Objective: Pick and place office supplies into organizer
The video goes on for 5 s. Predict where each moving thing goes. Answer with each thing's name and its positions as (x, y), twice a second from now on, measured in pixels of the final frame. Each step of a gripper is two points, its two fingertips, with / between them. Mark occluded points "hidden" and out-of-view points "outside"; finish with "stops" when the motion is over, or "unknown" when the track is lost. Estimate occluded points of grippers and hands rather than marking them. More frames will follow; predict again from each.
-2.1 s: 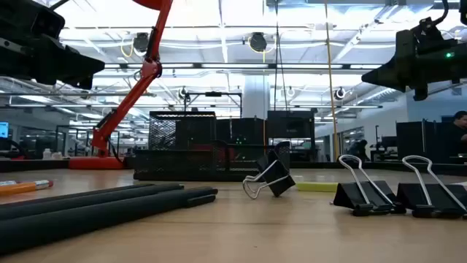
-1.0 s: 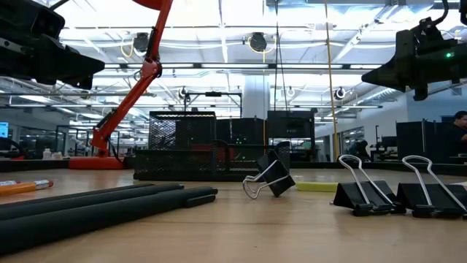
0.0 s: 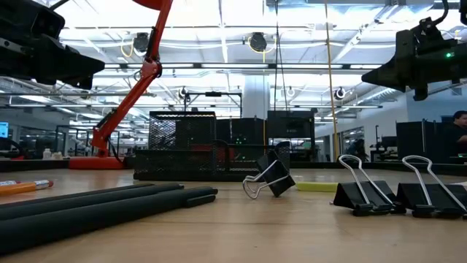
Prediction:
robot's left gripper: (103, 66)/(101, 65) (103, 66)/(101, 66) (103, 66)/(101, 66) (103, 66)/(101, 66) (103, 66)/(101, 66) (103, 66)/(101, 66) (105, 54)/(103, 53) (105, 48)/(103, 46) (103, 68)/(101, 67) (102, 71)/(100, 69) (96, 70)/(94, 69)

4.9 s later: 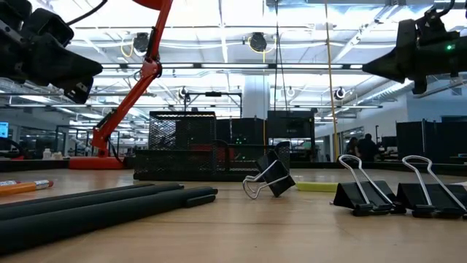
robot's left gripper: (99, 71)/(97, 69) (80, 58)/(77, 57) (81, 73)/(79, 72) (80, 74)/(78, 73) (80, 79)/(78, 78) (89, 87)/(86, 86) (73, 98)/(71, 96) (142, 71)/(141, 67) (156, 67)/(155, 57) (39, 119)/(44, 116) (38, 132)/(47, 129)

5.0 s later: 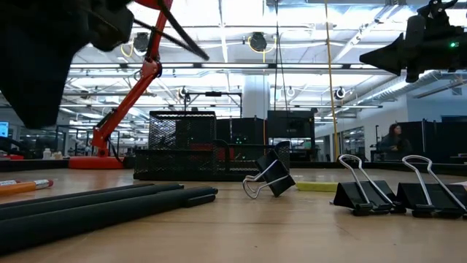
orange pencil: (23, 188) (23, 188) (23, 188) (23, 188) (23, 188) (26, 188) (46, 184) (77, 178) (153, 85) (216, 41) (227, 54)
orange pencil: (9, 184) (9, 184) (9, 184) (9, 184) (9, 184) (9, 184) (12, 185) (18, 188) stops
robot's left gripper: (38, 132)/(47, 129) (39, 148)/(64, 143) (26, 163)/(46, 162) (24, 179)/(43, 179) (17, 195)/(35, 198) (9, 214)/(23, 220) (34, 215)/(37, 216) (135, 166)/(138, 166) (217, 49)/(219, 47) outside (260, 40)/(261, 40)

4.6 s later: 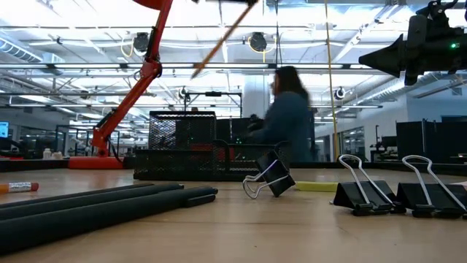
orange pencil: (228, 34) (227, 58) (227, 83) (206, 115) (194, 134) stops
robot's left gripper: (258, 2)/(259, 2) (259, 48)/(259, 48) (258, 51)/(258, 51) (227, 38)/(227, 38) (210, 52)/(210, 51) (148, 12)/(148, 11) (35, 126)/(35, 126) (35, 129)/(34, 123) (13, 157)/outside (0, 166)/outside outside

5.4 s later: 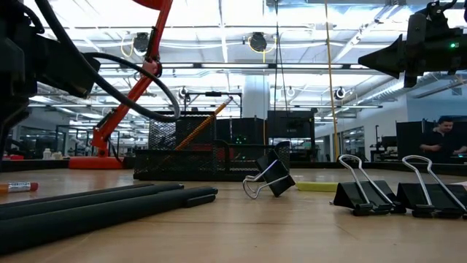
orange pencil: (18, 188) (18, 188) (31, 190) (22, 186) (12, 183) (12, 183) (12, 183) (12, 183) (23, 184) (40, 186) (57, 188)
robot's left gripper: outside outside (11, 199)/(11, 200) (74, 176)/(74, 176) (83, 142)/(83, 142) (6, 138)/(6, 137) outside outside (33, 194)/(33, 194) (104, 185)/(104, 185) (106, 183)/(106, 183)

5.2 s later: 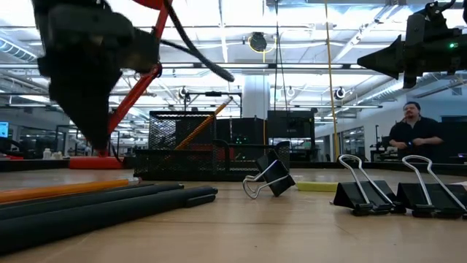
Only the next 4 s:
orange pencil: (64, 189) (64, 189) (64, 189) (64, 189) (64, 189) (64, 189) (68, 187) (74, 185) (94, 183)
robot's left gripper: (103, 148)/(103, 148) (133, 122)/(136, 118) (95, 186)/(108, 184) (103, 197)/(116, 198) (114, 211)/(126, 214) (116, 208)/(126, 212) (124, 210)/(126, 210) (140, 195)/(142, 196) (178, 181)/(179, 182)

